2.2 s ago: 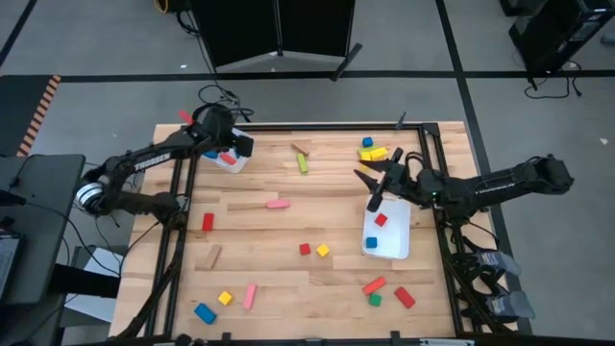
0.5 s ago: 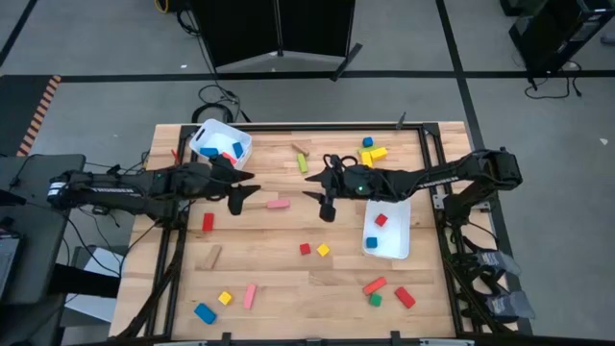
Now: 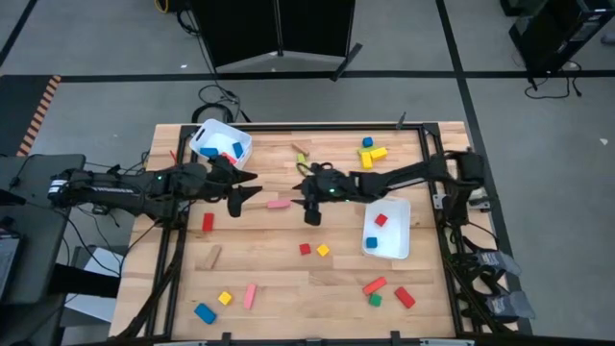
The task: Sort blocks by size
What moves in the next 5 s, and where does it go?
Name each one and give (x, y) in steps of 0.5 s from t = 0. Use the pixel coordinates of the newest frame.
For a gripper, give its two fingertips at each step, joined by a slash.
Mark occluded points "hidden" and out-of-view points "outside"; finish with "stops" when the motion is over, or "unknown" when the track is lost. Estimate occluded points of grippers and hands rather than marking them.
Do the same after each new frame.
pink rectangular block: (279, 204) (279, 204) (278, 205) (267, 195) (248, 166) (240, 148) (229, 144) stops
robot's left gripper: (258, 176)/(262, 188) (258, 176)/(262, 187) (258, 175)/(263, 187) (260, 166)/(262, 178) (240, 155)/(237, 170) (242, 157)/(238, 172) (243, 158)/(240, 174) (245, 163)/(240, 179) (256, 187)/(259, 199) (242, 244)/(243, 258) (231, 276)/(232, 298)
robot's right gripper: (291, 201)/(293, 189) (280, 212)/(280, 198) (281, 210)/(281, 203) (267, 203)/(267, 197) (232, 158)/(234, 152) (233, 142)/(237, 135) (226, 142)/(233, 128) (241, 140)/(242, 139) (315, 152)/(315, 152) (359, 159)/(361, 155) (361, 163)/(363, 158)

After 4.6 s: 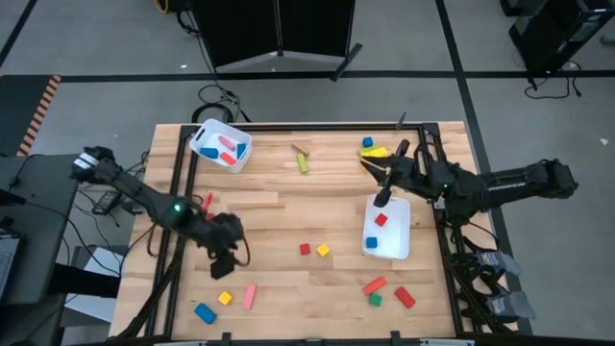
small yellow cube: (225, 298) hidden hidden hidden hidden hidden hidden (311, 230) (362, 221) (378, 224) (370, 228)
robot's left gripper: (237, 250)/(239, 264) (227, 280)/(228, 304) (222, 285)/(222, 309) (228, 286)/(228, 309) (226, 290)/(226, 304) (227, 289)/(226, 302) (245, 271)/(245, 285) (318, 215)/(319, 228) (373, 216)/(373, 229) (386, 214)/(387, 233) (370, 201)/(371, 219)
robot's right gripper: (361, 161)/(363, 157) (361, 163)/(363, 158) (361, 162)/(363, 158) (361, 162)/(363, 158) (361, 162)/(363, 157) (361, 162)/(363, 157) (362, 161)/(364, 156) (368, 156)/(370, 151) (375, 155)/(378, 149) (383, 159)/(386, 154) (386, 171)/(389, 166)

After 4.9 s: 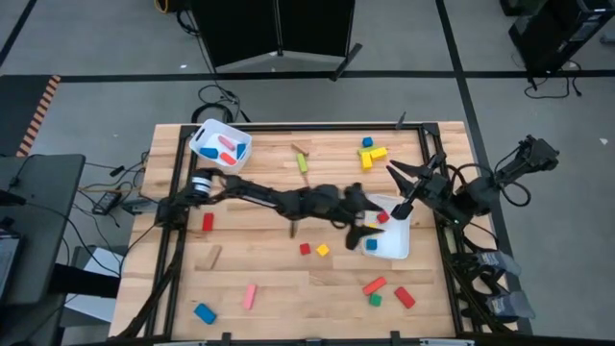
red rectangular block: (405, 297) (405, 297) hidden hidden hidden hidden hidden (359, 255) (289, 187) (243, 141) (231, 137)
robot's left gripper: (382, 208)/(382, 228) (318, 179)/(320, 194) (292, 171)/(293, 186) (293, 178)/(293, 193) (287, 185)/(286, 201) (285, 186)/(283, 202) (285, 185)/(283, 201) (271, 178)/(267, 195) (241, 163)/(239, 179) stops
robot's right gripper: (387, 167)/(390, 162) (358, 219)/(359, 214) (379, 270)/(380, 265) (399, 305)/(408, 290) (402, 307)/(413, 293) (403, 305)/(412, 296) (404, 307)/(410, 300) (361, 258)/(366, 250) (274, 179)/(278, 170) (240, 148)/(243, 141) (227, 140)/(232, 134)

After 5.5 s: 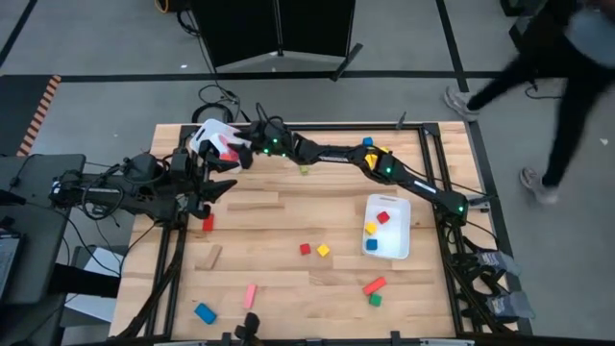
small red cube: (305, 249) (305, 249) (305, 249) (305, 249) (305, 249) (305, 248) (305, 247) (329, 221) (367, 221) (379, 226) (385, 233)
robot's left gripper: (239, 164)/(236, 181) (241, 167)/(239, 183) (247, 164)/(248, 179) (278, 196)/(281, 210) (300, 231)/(302, 252) (310, 238)/(313, 258) (312, 244)/(313, 252) (340, 217)/(340, 226) (381, 217)/(381, 226) (385, 216)/(385, 237) (359, 201)/(361, 217)
robot's right gripper: (228, 144)/(234, 134) (223, 130)/(227, 122) (297, 141)/(300, 135) (356, 158)/(360, 152) (361, 163)/(365, 156) (361, 163)/(364, 157) (360, 164)/(364, 158) (365, 159)/(368, 152) (373, 156)/(376, 149) (373, 159)/(376, 152) (366, 141)/(371, 136)

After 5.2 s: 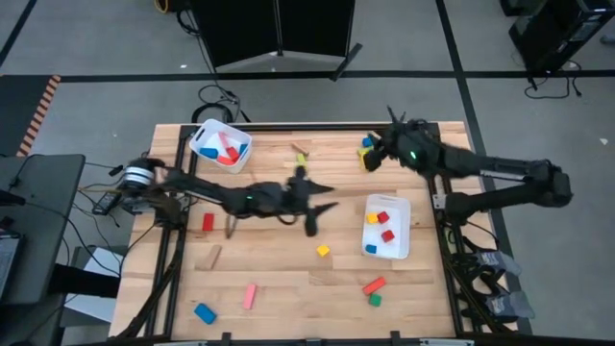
yellow rectangular block: hidden hidden (378, 153) (378, 153) (378, 153) hidden (343, 140) (275, 134) (241, 134) (233, 142) (231, 145)
robot's left gripper: (334, 189)/(338, 202) (296, 181)/(300, 193) (293, 184)/(297, 197) (284, 186)/(288, 200) (277, 188)/(280, 202) (272, 188)/(276, 203) (260, 177)/(263, 192) (246, 168)/(248, 182) (247, 172)/(248, 186) stops
robot's right gripper: (368, 134)/(373, 130) (374, 140)/(380, 133) (378, 160)/(379, 148) (378, 160)/(378, 149) (378, 163)/(378, 154) (384, 164)/(384, 157) (338, 143)/(341, 136) (268, 143)/(270, 136) (234, 143)/(236, 136) (229, 142)/(233, 135) (225, 134)/(229, 123)

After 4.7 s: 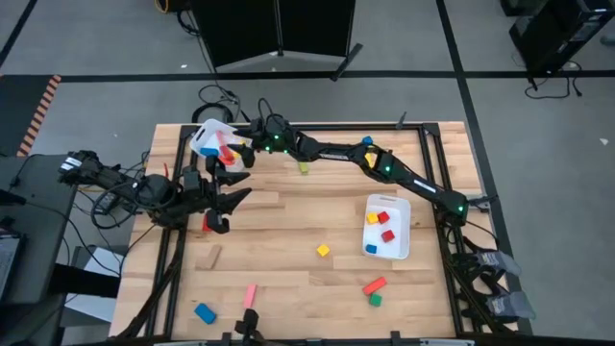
plain wooden block: (212, 257) (212, 257) (212, 257) (212, 257) (212, 257) (212, 257) hidden hidden hidden hidden (255, 224)
robot's left gripper: (249, 174)/(251, 189) (249, 174)/(251, 189) (253, 172)/(256, 185) (263, 170)/(269, 179) (262, 184)/(271, 190) (243, 228)/(252, 235) (209, 254)/(220, 259) (206, 256)/(218, 261) (209, 259)/(220, 263) (213, 259)/(218, 262) (247, 237)/(252, 240)
robot's right gripper: (228, 144)/(233, 132) (230, 131)/(232, 125) (297, 136)/(298, 134) (346, 144)/(348, 140) (354, 149)/(357, 145) stops

